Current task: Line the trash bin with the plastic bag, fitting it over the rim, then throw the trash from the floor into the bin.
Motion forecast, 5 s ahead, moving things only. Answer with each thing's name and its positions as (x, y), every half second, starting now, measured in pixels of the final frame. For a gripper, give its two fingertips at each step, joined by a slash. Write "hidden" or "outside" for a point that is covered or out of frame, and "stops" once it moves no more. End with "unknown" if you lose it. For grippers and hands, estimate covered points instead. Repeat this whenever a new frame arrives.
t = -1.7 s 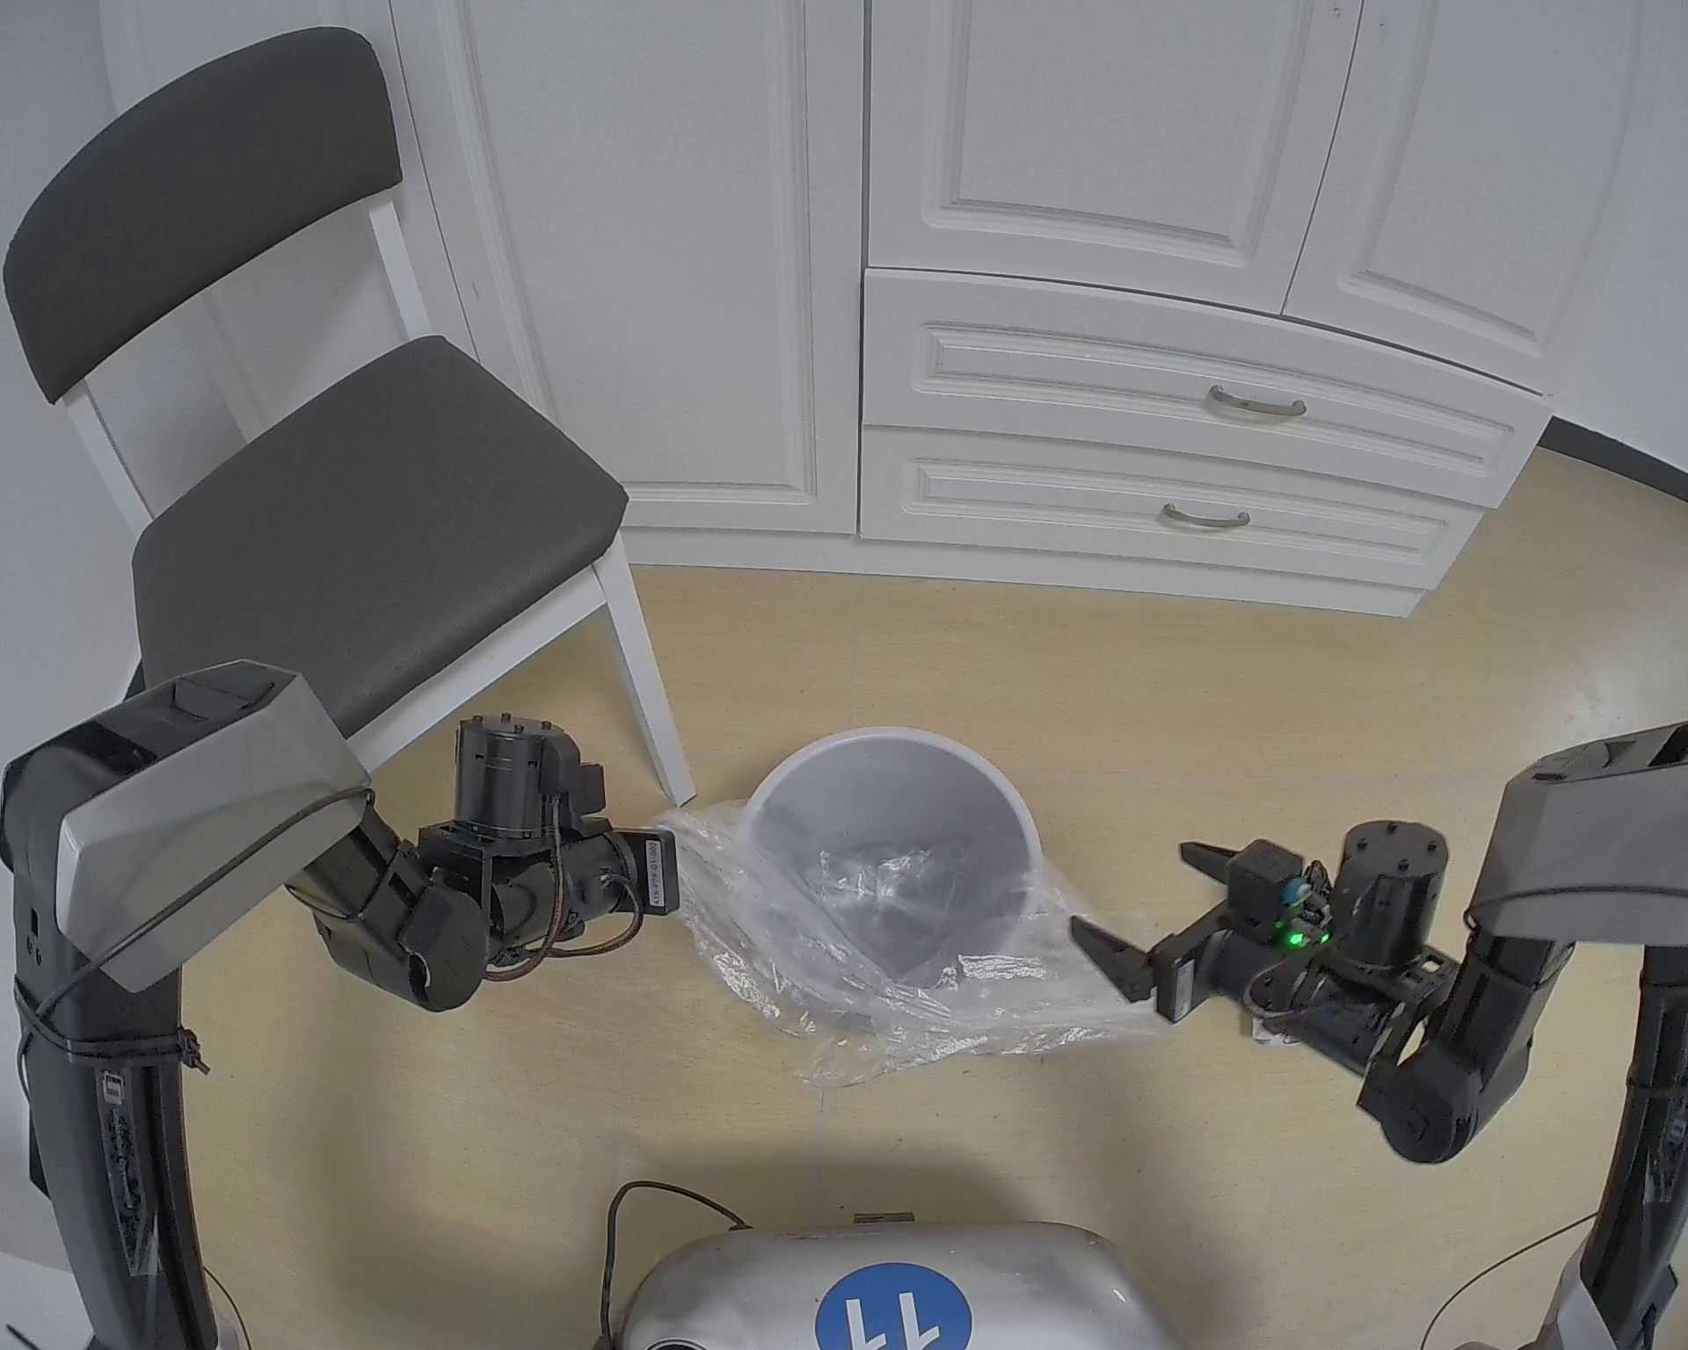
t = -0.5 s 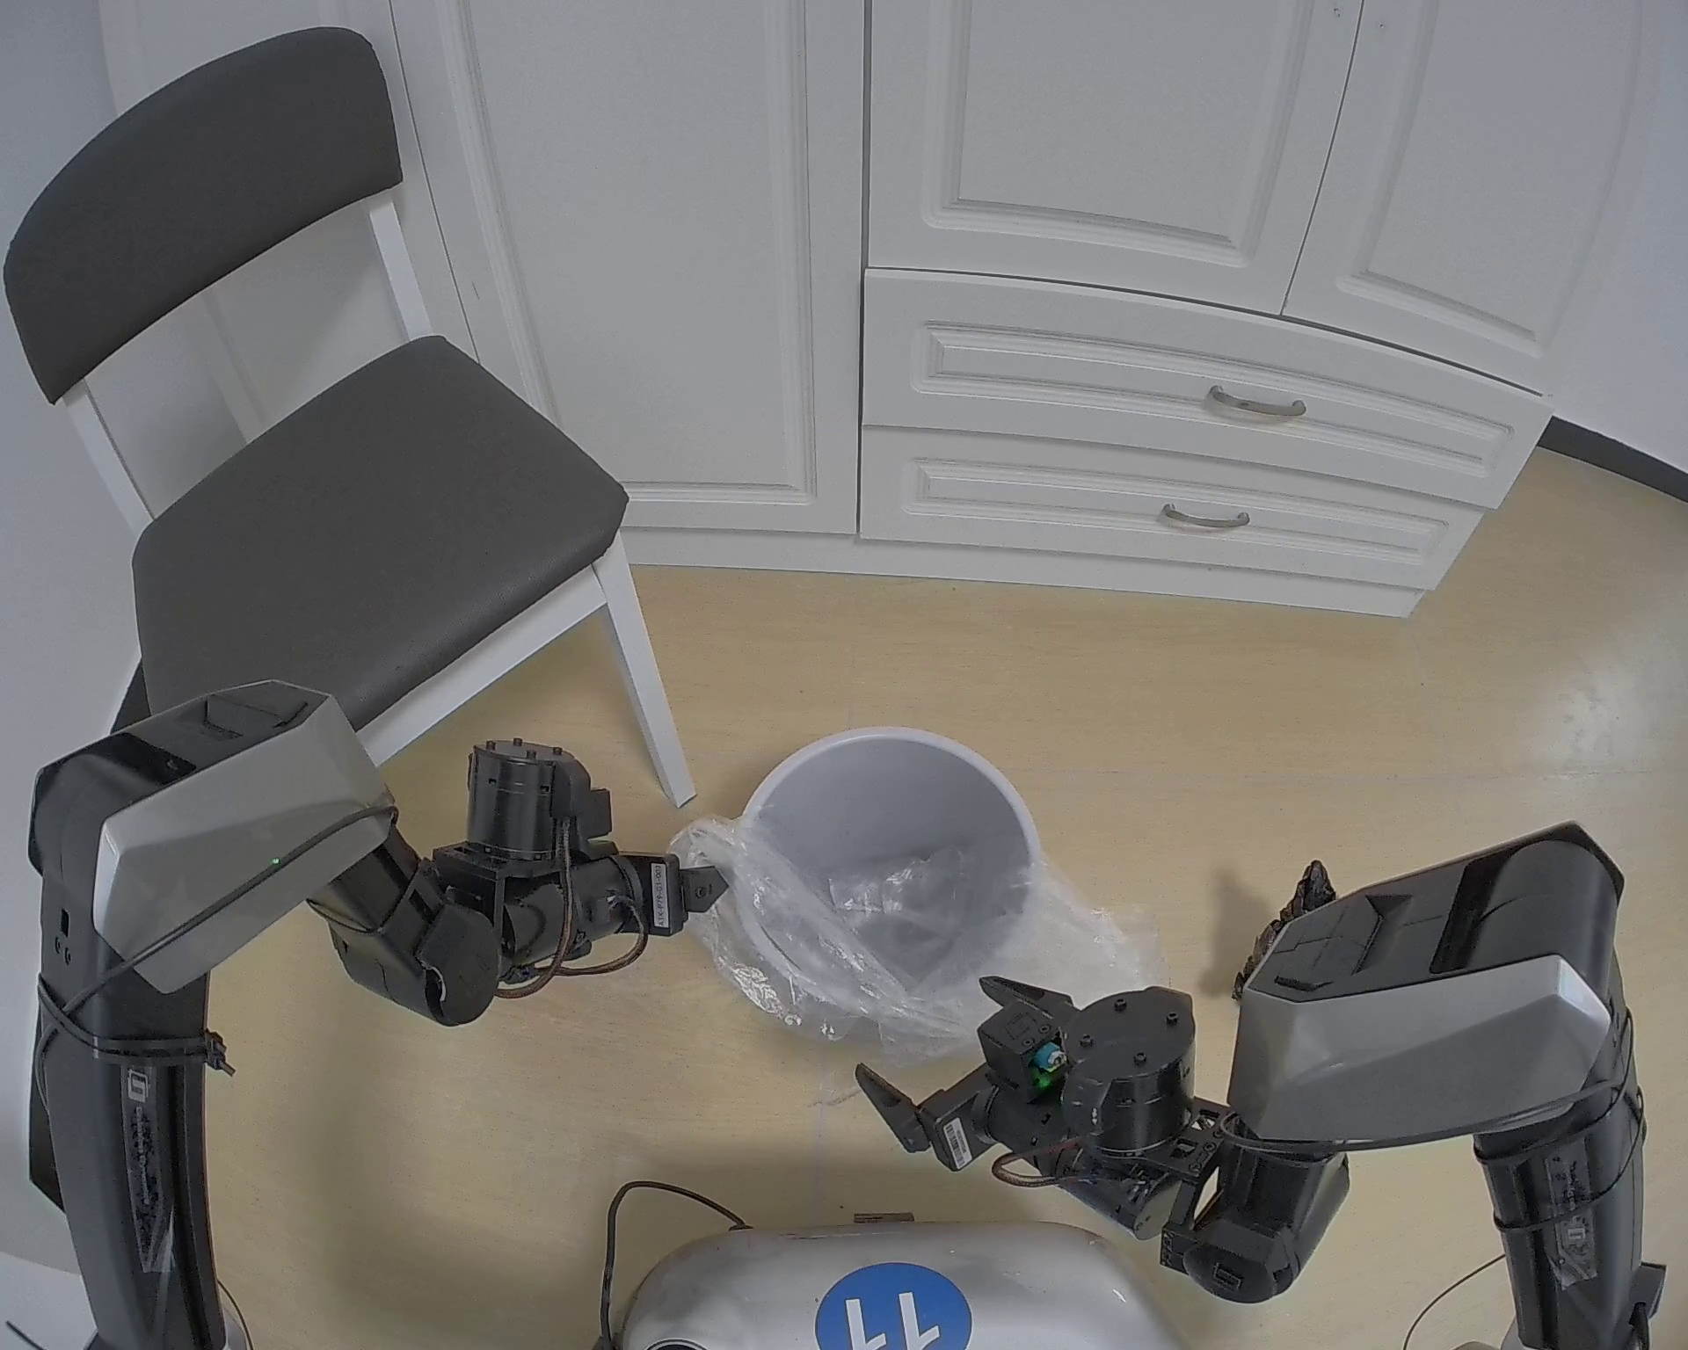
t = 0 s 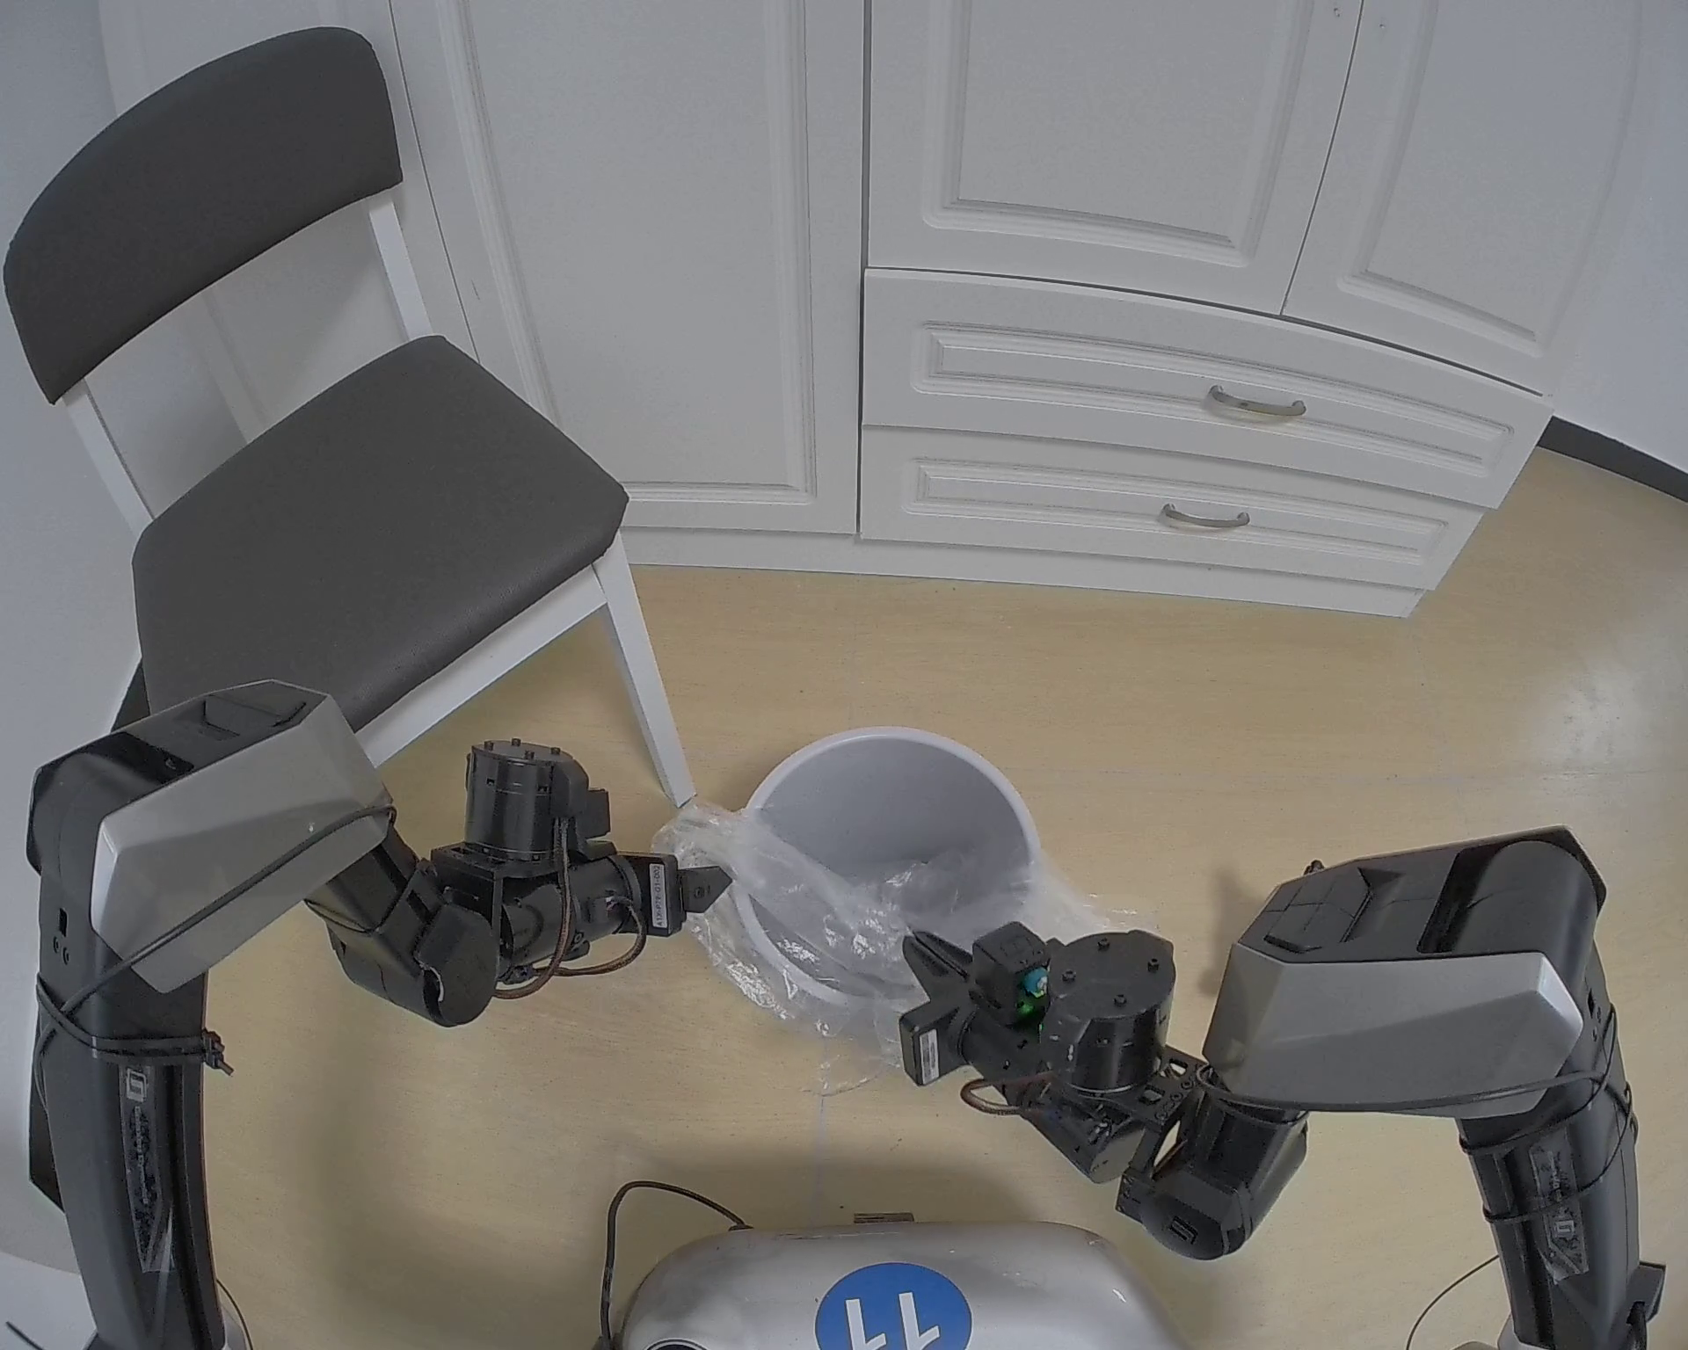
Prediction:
clear plastic bag: (883, 933) (878, 890) (883, 864) (889, 856) (890, 856) (893, 854) (896, 854) (899, 855) (897, 858) stops
robot's left gripper: (616, 863)/(726, 871) (613, 854)/(723, 861) (613, 829)/(725, 837) (620, 821)/(735, 831) (630, 819)/(745, 829) (673, 791)/(791, 790) (675, 786)/(790, 777) (663, 798)/(774, 787) (651, 785)/(760, 767) (639, 767)/(746, 741) (639, 782)/(743, 756)
robot's right gripper: (911, 946)/(918, 943) (900, 742)/(907, 740) (922, 630)/(928, 630) (855, 635)/(976, 626) (888, 712)/(1016, 685) (999, 782)/(1131, 769) (1023, 786)/(1143, 804) (1023, 812)/(1139, 829) (1026, 817)/(1137, 837) (1023, 785)/(1125, 819) (1032, 756)/(1122, 807)

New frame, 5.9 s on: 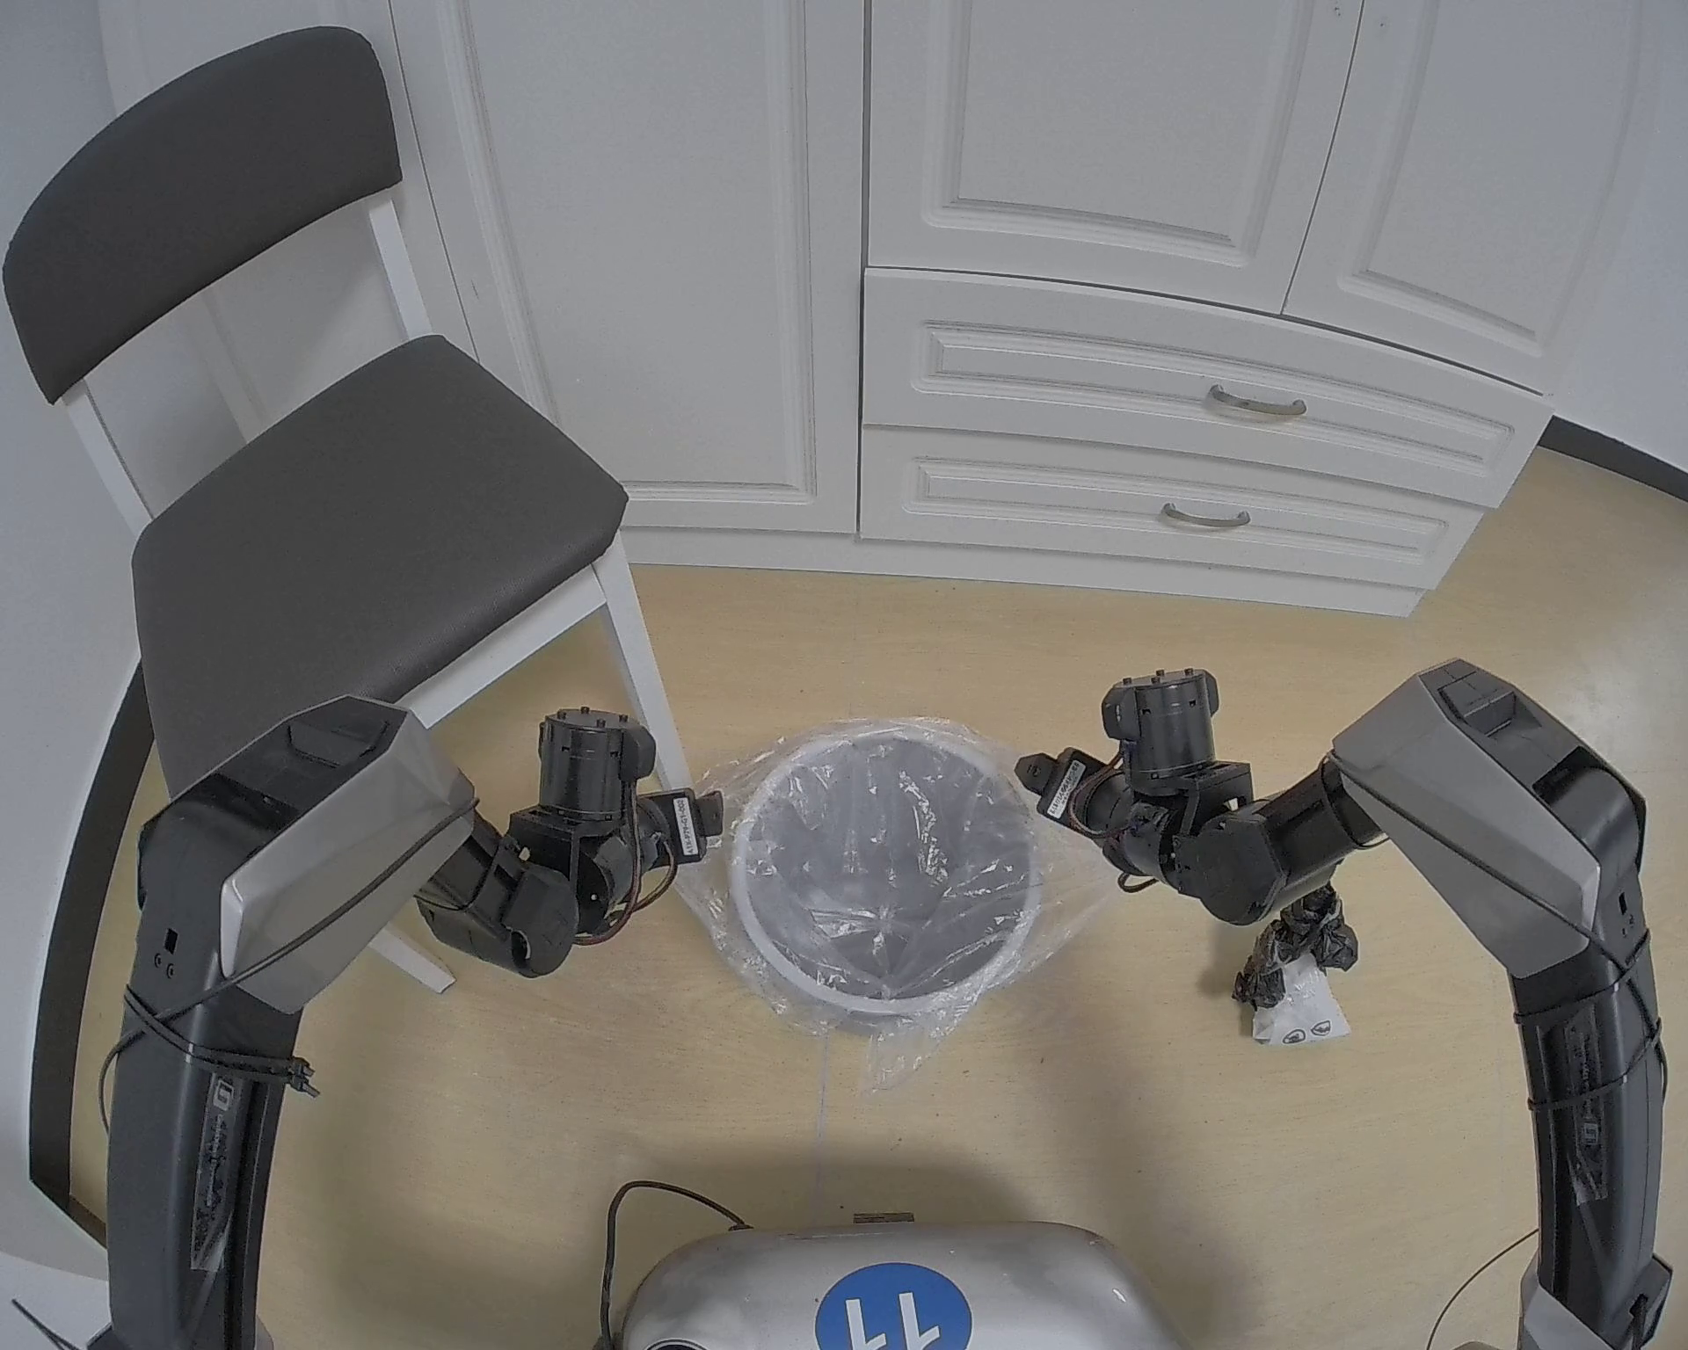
robot's left gripper: (605, 812)/(713, 797) (605, 856)/(715, 860) (605, 887)/(710, 887) (605, 881)/(711, 880) (608, 884)/(714, 883) (604, 889)/(709, 889) (587, 893)/(693, 902) (575, 869)/(684, 889) (576, 855)/(685, 875) (575, 847)/(685, 866) (574, 840)/(684, 859)
robot's right gripper: (1025, 770)/(1120, 817) (1009, 787)/(1119, 815) (1073, 821)/(1181, 833) (1072, 862)/(1174, 872) (1058, 918)/(1157, 925) (1067, 967)/(1169, 970) (1083, 954)/(1188, 952) (1075, 872)/(1181, 869) (1054, 973)/(1159, 952) (998, 1045)/(1107, 1005) (898, 1054)/(1015, 1022)

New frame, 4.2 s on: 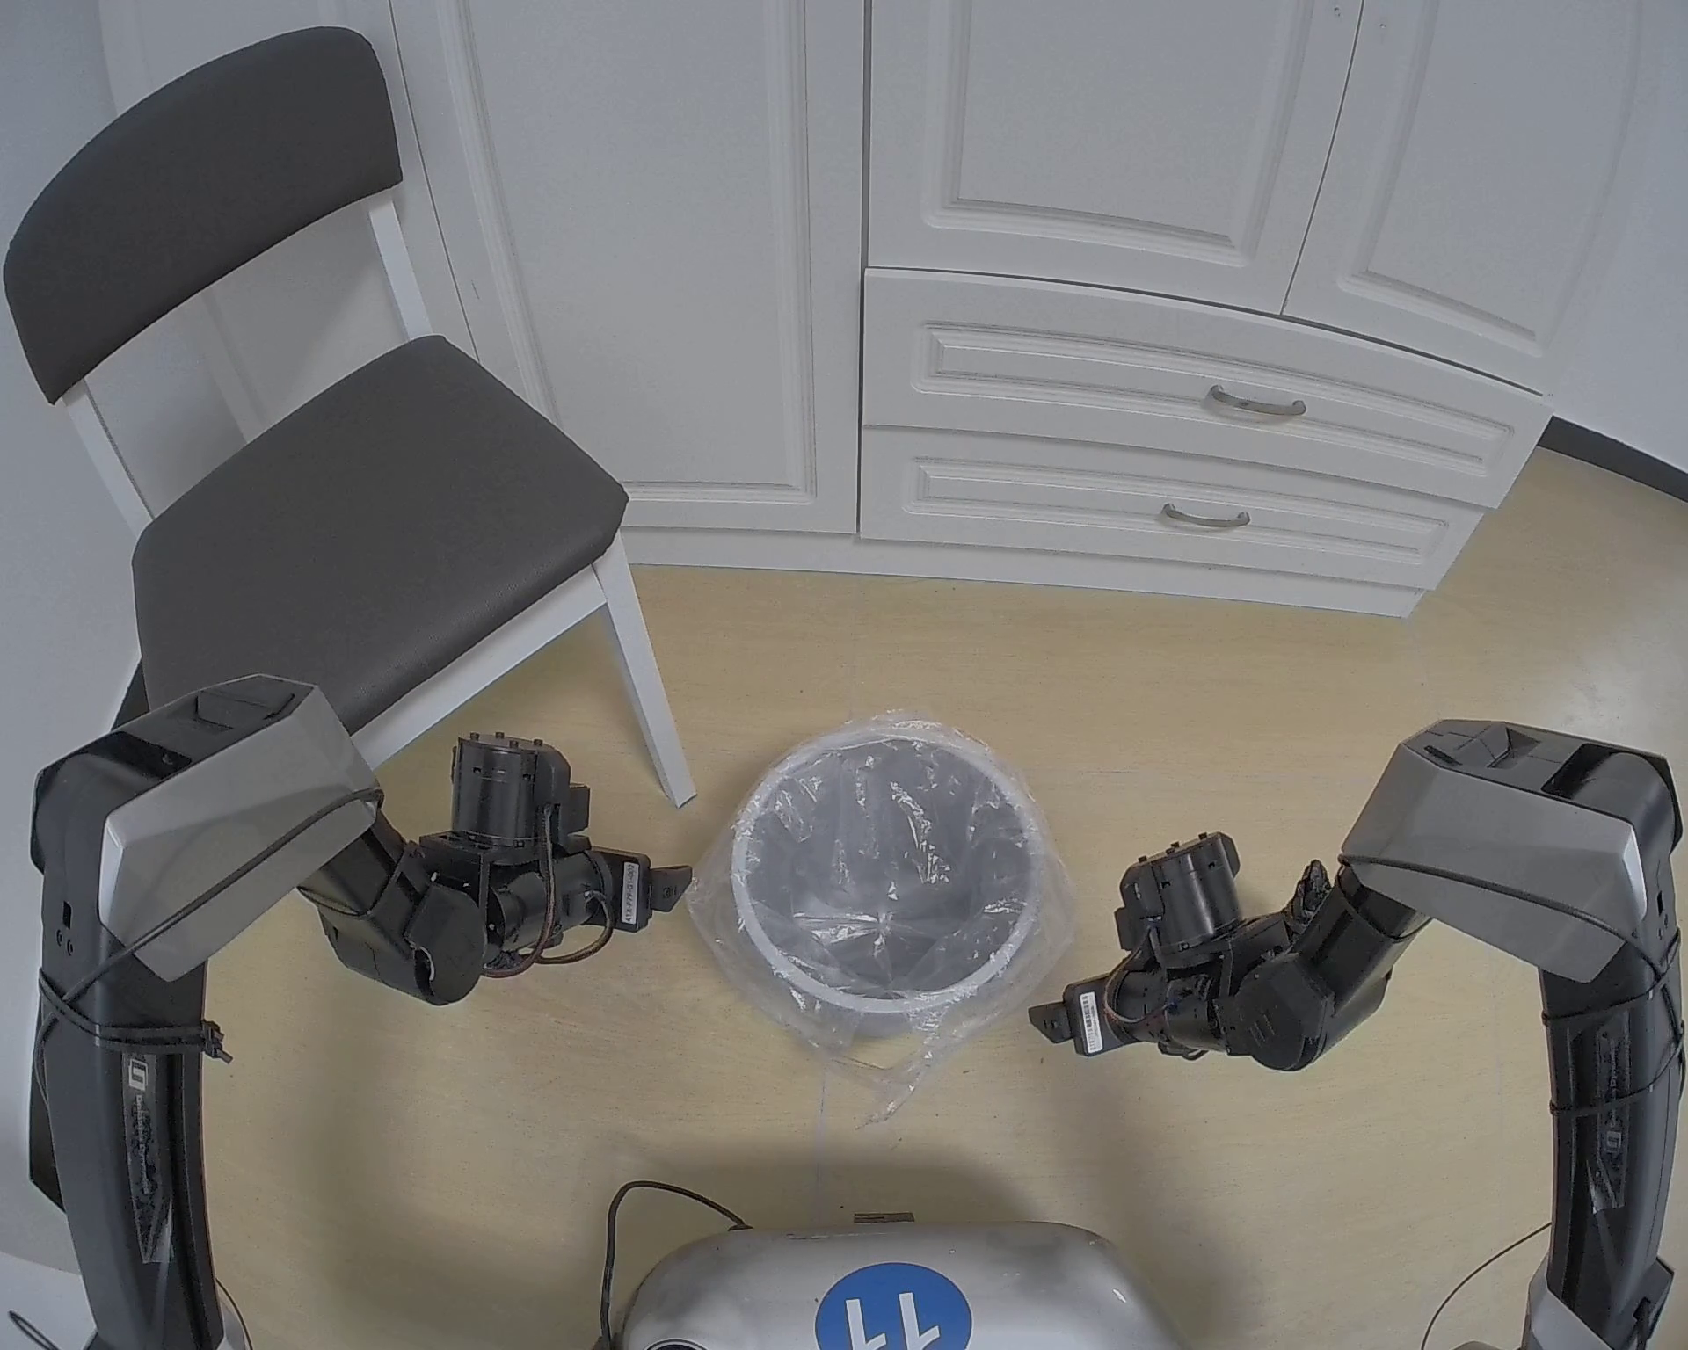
clear plastic bag: (883, 902) (881, 902) (881, 902) (878, 903) (874, 905) (868, 909) (854, 920) (856, 920) (858, 920) (863, 916) (870, 910)
round light grey trash bin: (886, 878) (886, 878) (886, 878) (881, 880) (875, 883) (868, 889) (857, 907) (856, 907) (855, 907) (860, 902) (870, 895)
robot's left gripper: (576, 851)/(685, 870) (575, 844)/(684, 863) (574, 839)/(684, 858) (573, 833)/(684, 851) (571, 826)/(682, 844) stops
robot's right gripper: (1038, 1013)/(1144, 980) (959, 1060)/(1072, 1023) (885, 1069)/(1003, 1034) (924, 897)/(1045, 885) (1019, 761)/(1119, 787) (1025, 843)/(1124, 863) (1023, 891)/(1126, 901) (1017, 771)/(1116, 794) (975, 803)/(1071, 829) (983, 814)/(1076, 840) (995, 808)/(1086, 836)

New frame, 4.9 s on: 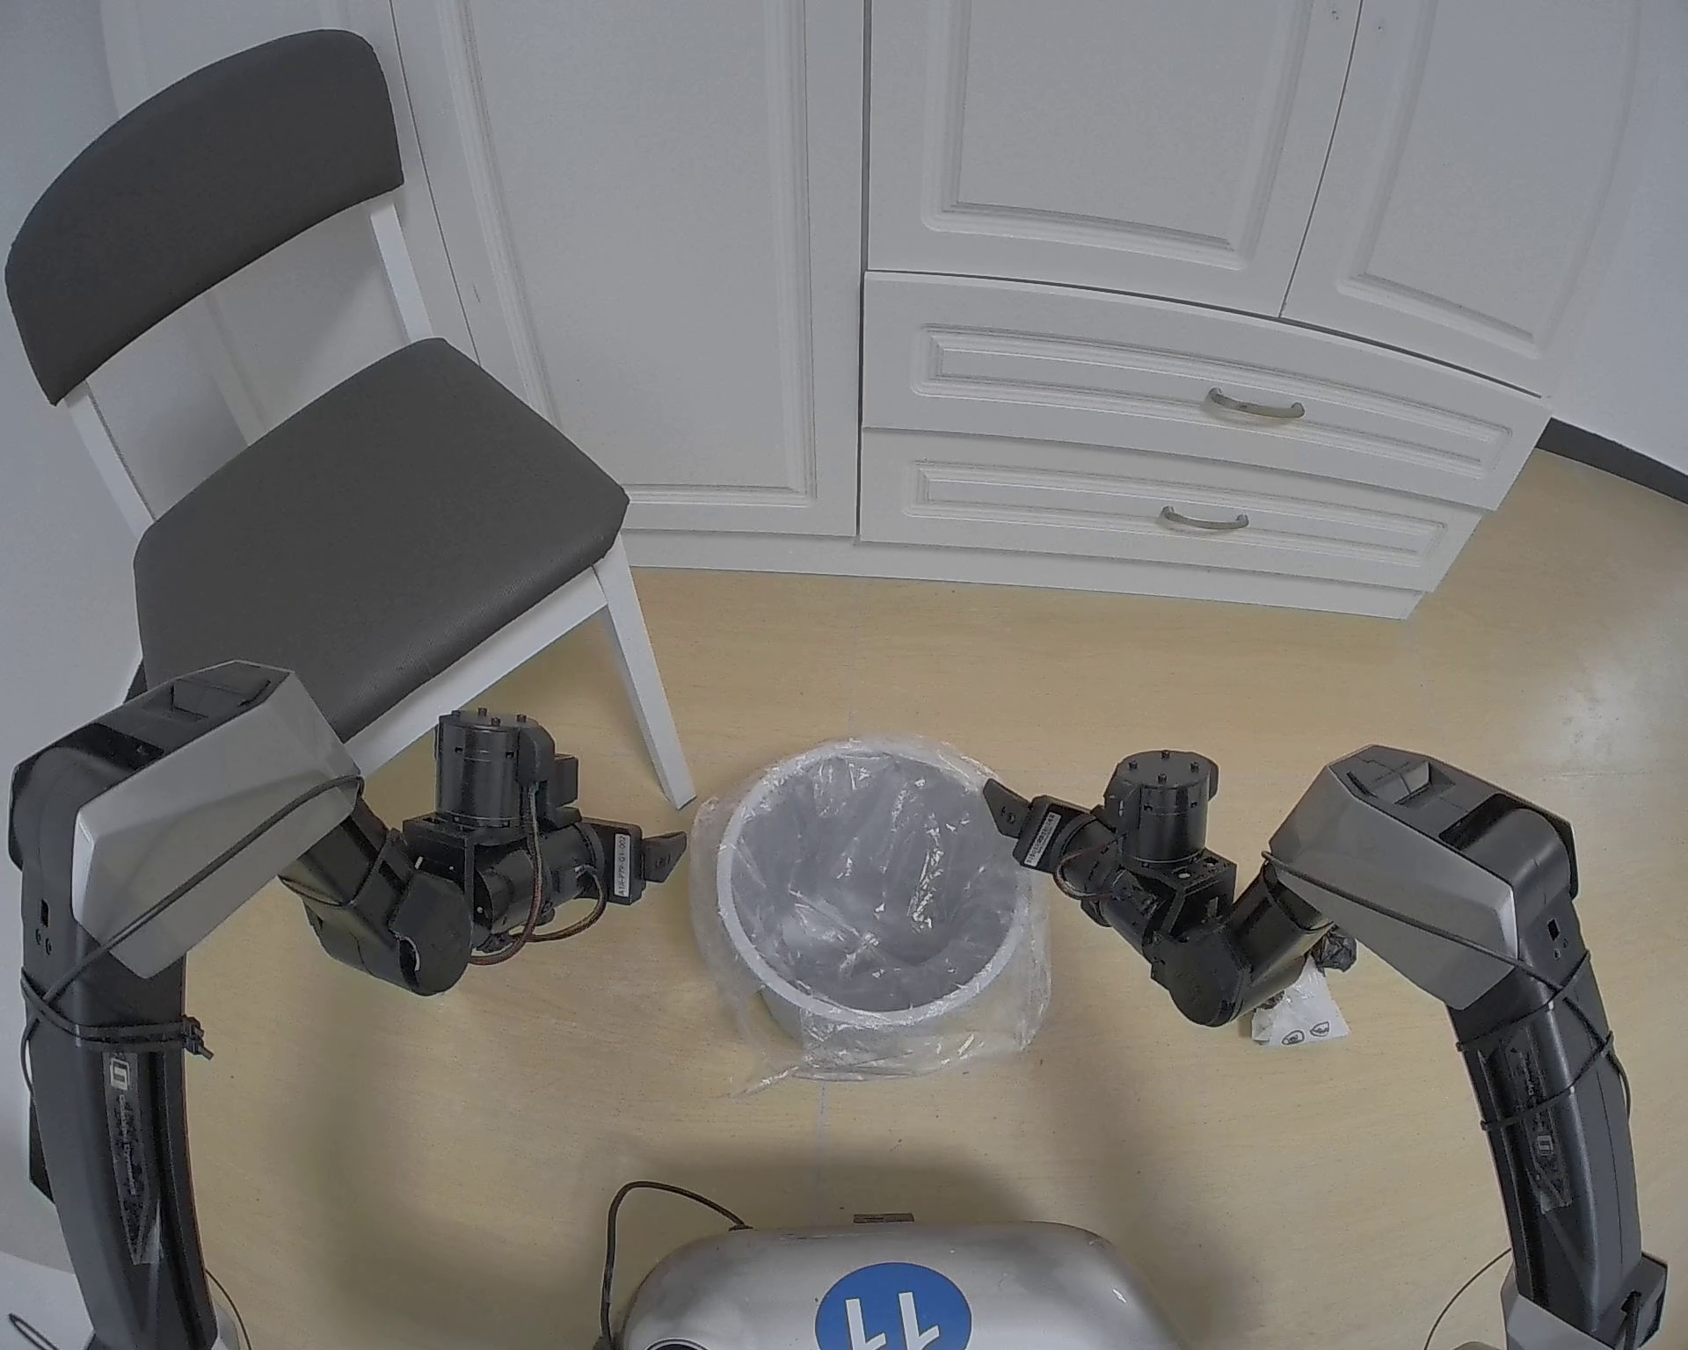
robot's right gripper: (994, 809)/(1086, 837) (991, 809)/(1084, 837) (967, 819)/(1063, 844) (980, 799)/(1075, 826) (1001, 801)/(1091, 829) (992, 855)/(1083, 878) (999, 888)/(1090, 910) (1005, 903)/(1100, 914) (1033, 871)/(1133, 875) (1095, 864)/(1202, 838) (1197, 856)/(1300, 812)

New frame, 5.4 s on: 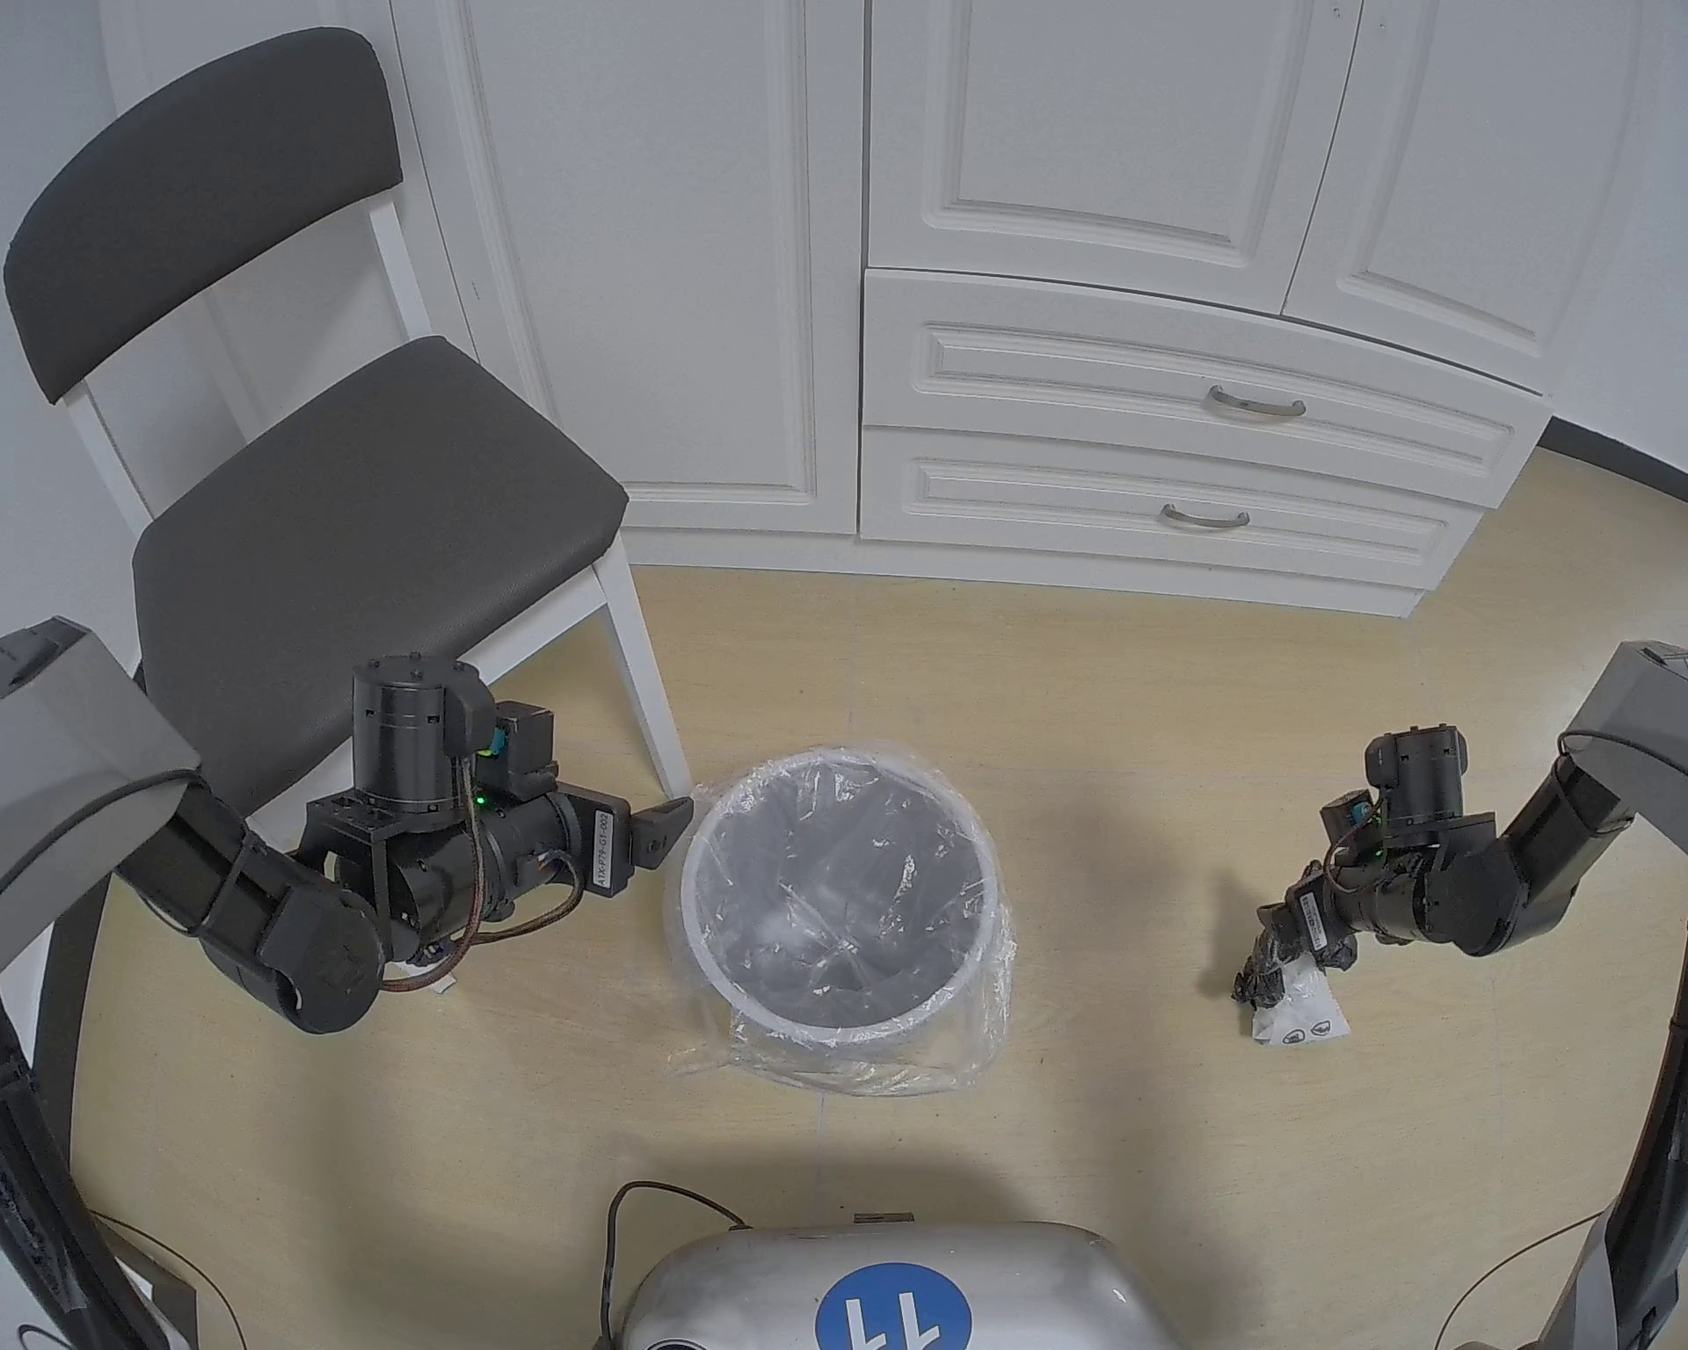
crumpled black and white trash: (1295, 960) (1295, 960) (1295, 960) (1279, 949) (1263, 946) (1255, 947) (1262, 953) (1266, 958) (1271, 951) (1277, 921) (1253, 803)
robot's left gripper: (556, 770)/(685, 804) (526, 715)/(661, 748) (486, 672)/(623, 700) (455, 634)/(594, 657) (444, 628)/(582, 649) (432, 613)/(570, 631) (425, 596)/(564, 613) (432, 606)/(571, 623) (435, 609)/(573, 628) (432, 608)/(570, 626) (420, 589)/(559, 605)
robot's right gripper: (1267, 912)/(1360, 860) (1294, 924)/(1379, 894) (1270, 938)/(1351, 930) (1245, 883)/(1324, 892) (1229, 905)/(1309, 917) (1217, 931)/(1297, 942) (1209, 962)/(1289, 965) (1213, 974)/(1294, 977) (1240, 976)/(1269, 978) (1262, 933)/(1269, 933) (1221, 829)/(1228, 830)

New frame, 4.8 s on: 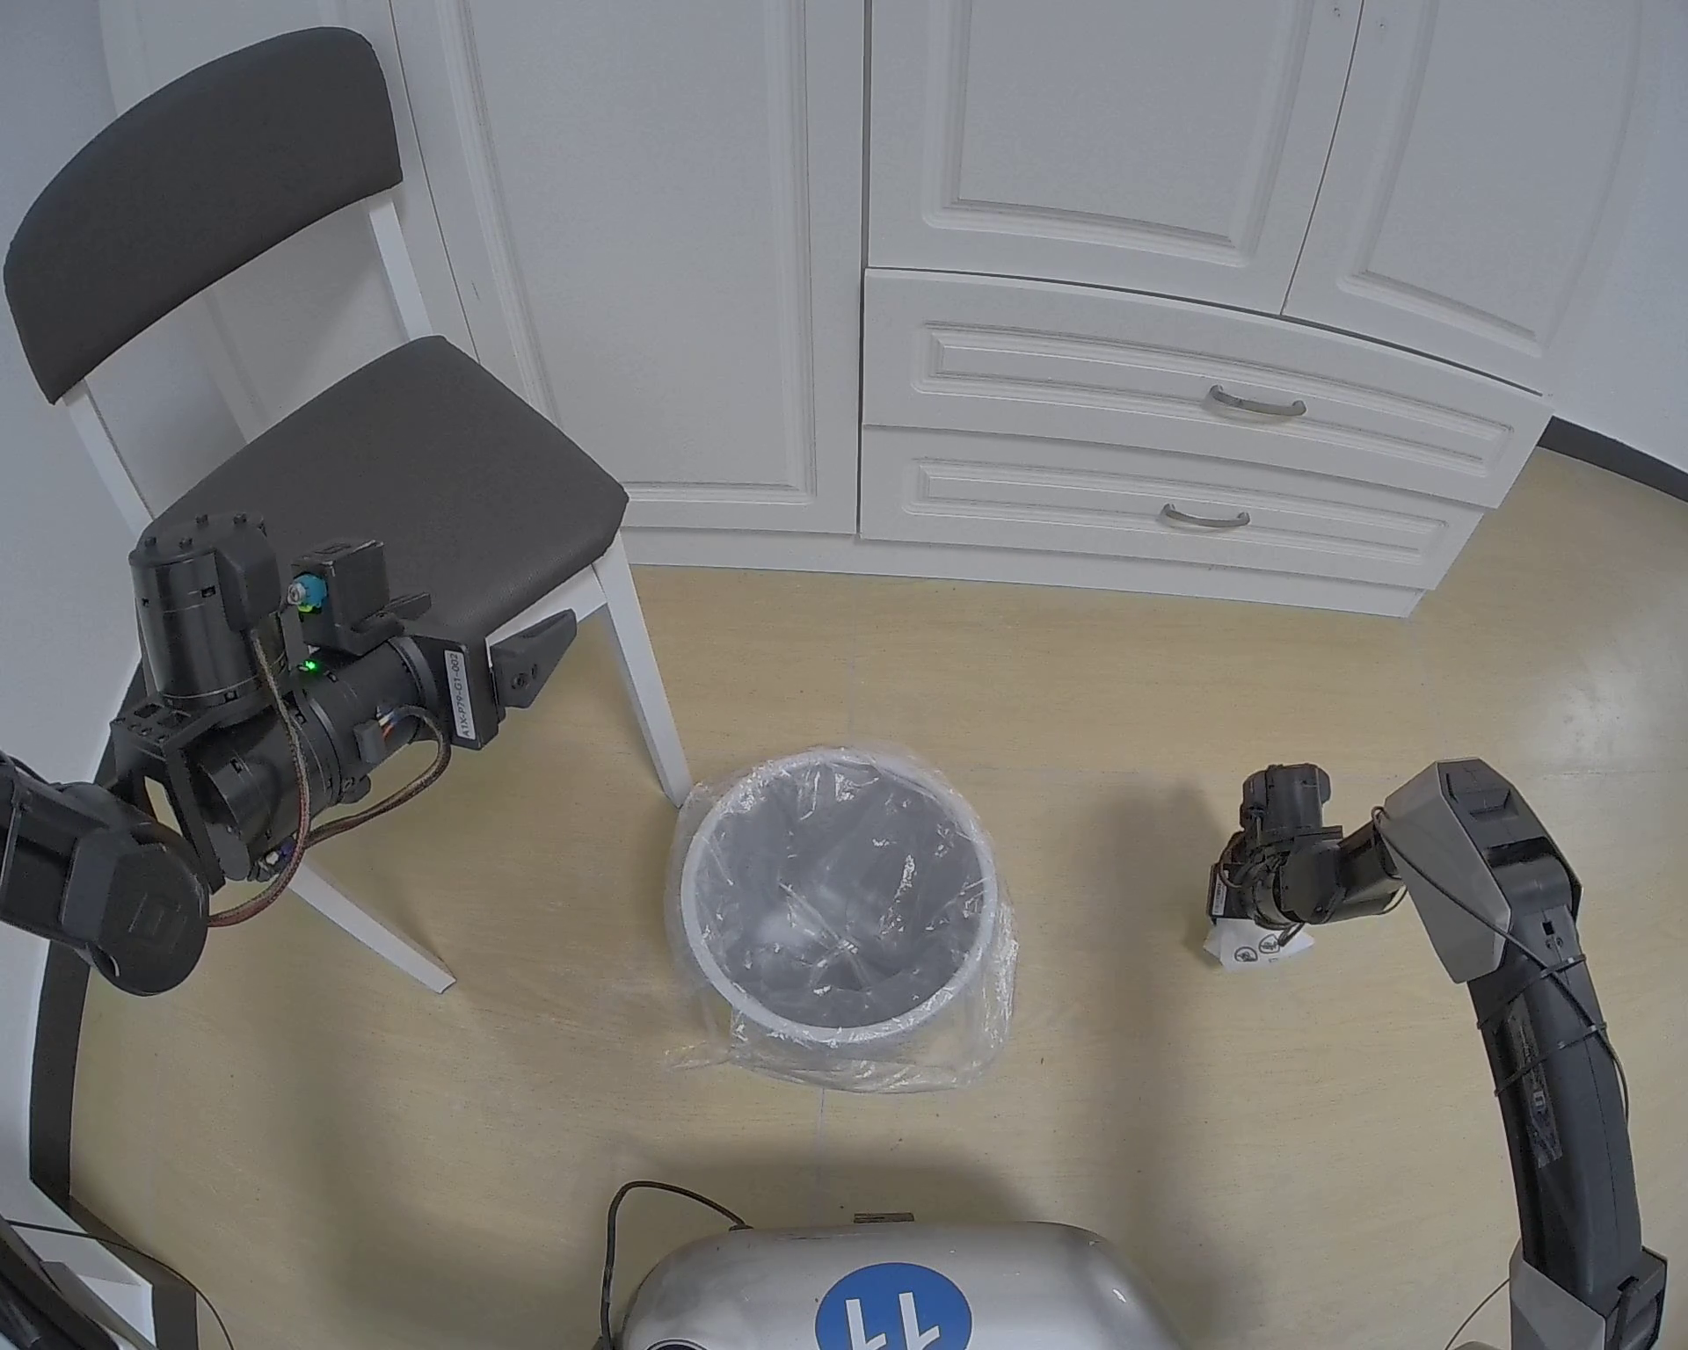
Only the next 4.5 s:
crumpled black and white trash: (1263, 883) (1237, 683) (1190, 490) (1099, 457) (946, 592) (904, 677) (894, 739) (868, 794) (858, 843) (877, 841)
robot's left gripper: (427, 600)/(566, 617) (400, 569)/(542, 583) (348, 499)/(493, 505) (296, 442)/(448, 451) (185, 404)/(335, 419) (141, 403)/(286, 419) (135, 405)/(280, 421) (133, 406)/(278, 422) (138, 415)/(286, 445) (140, 417)/(289, 448)
robot's right gripper: (1242, 895)/(1249, 896) (1211, 709)/(1219, 710) (1174, 499)/(1184, 499) (1083, 441)/(1095, 443) (893, 607)/(906, 607) (838, 770)/(850, 769) (847, 799)/(857, 802) (831, 805)/(841, 807) (815, 871)/(825, 872) (836, 874)/(846, 874)

